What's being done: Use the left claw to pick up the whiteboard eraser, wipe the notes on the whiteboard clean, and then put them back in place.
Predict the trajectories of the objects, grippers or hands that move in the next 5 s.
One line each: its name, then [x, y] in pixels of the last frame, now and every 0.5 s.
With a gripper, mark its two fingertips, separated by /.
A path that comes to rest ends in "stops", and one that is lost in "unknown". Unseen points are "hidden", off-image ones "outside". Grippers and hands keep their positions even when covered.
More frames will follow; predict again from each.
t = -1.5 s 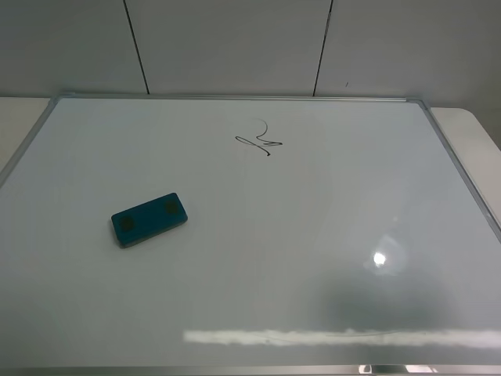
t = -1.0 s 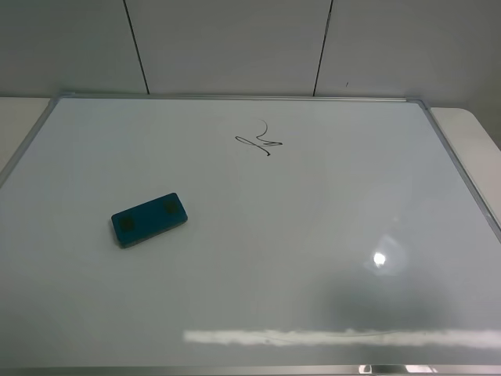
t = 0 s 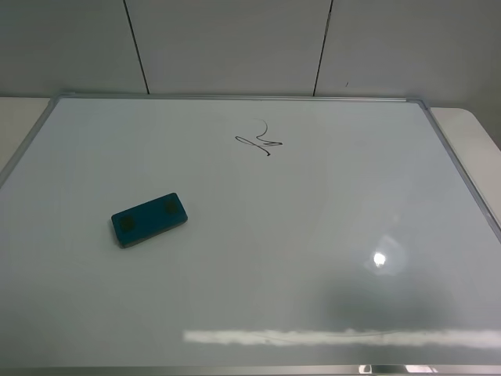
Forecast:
blue whiteboard eraser: [149, 220] [149, 220] [149, 220] [149, 220] [149, 220] [149, 220] [149, 220] [144, 219] [143, 217] [148, 179] [193, 131]
black robot gripper: outside outside [118, 243]/[92, 200] [137, 231]/[113, 192] [152, 239]/[129, 198] [158, 247]/[134, 204] [159, 250]/[135, 206] [146, 238]/[134, 208] [146, 236]/[134, 207] [158, 192]/[141, 169] [201, 143]/[186, 123]

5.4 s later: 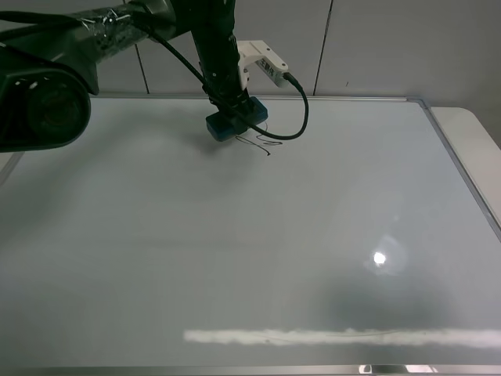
blue whiteboard eraser: [236, 119] [242, 139] [286, 162] [267, 151] [223, 124] [241, 123] [269, 135] [253, 133] [235, 128] [237, 129] [238, 131]
black robot gripper: [242, 130]/[230, 111] [247, 150]/[235, 130] [291, 175]/[279, 153] [273, 163]/[260, 142] [227, 136]/[217, 116] [246, 136]/[234, 115] [276, 148]/[261, 126] [258, 145]/[245, 125] [238, 140]/[228, 120] [242, 141]/[229, 123] [247, 141]/[228, 128]

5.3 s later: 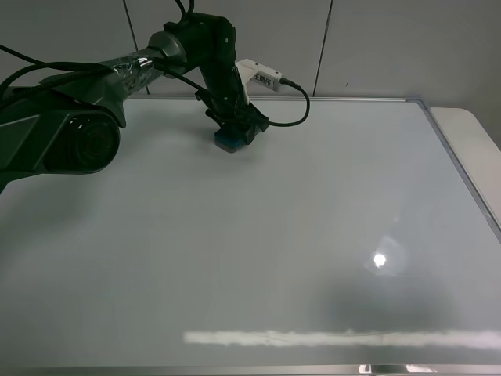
blue whiteboard eraser: [238, 132] [243, 134] [253, 139] [250, 131] [239, 115] [216, 103] [141, 102] [116, 128] [107, 163] [101, 191] [103, 191]
black robot gripper: [250, 142]/[227, 131] [254, 145]/[231, 133] [264, 149]/[242, 137] [261, 141]/[237, 130] [252, 126]/[226, 115] [230, 115]/[201, 103] [159, 116]/[124, 105] [135, 140]/[99, 131] [126, 172]/[91, 164] [119, 197]/[84, 191] [125, 197]/[79, 189]

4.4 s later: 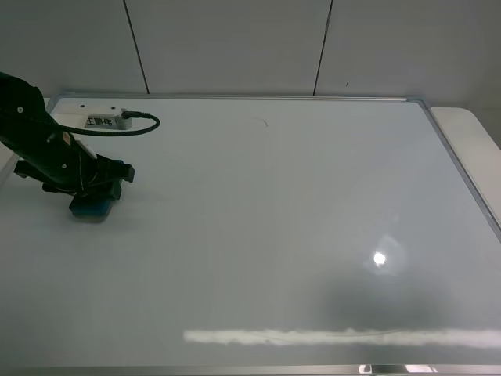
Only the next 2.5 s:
black robot gripper: [118, 197]/[85, 191] [124, 197]/[80, 189] [125, 190]/[71, 181] [103, 152]/[38, 144] outside outside

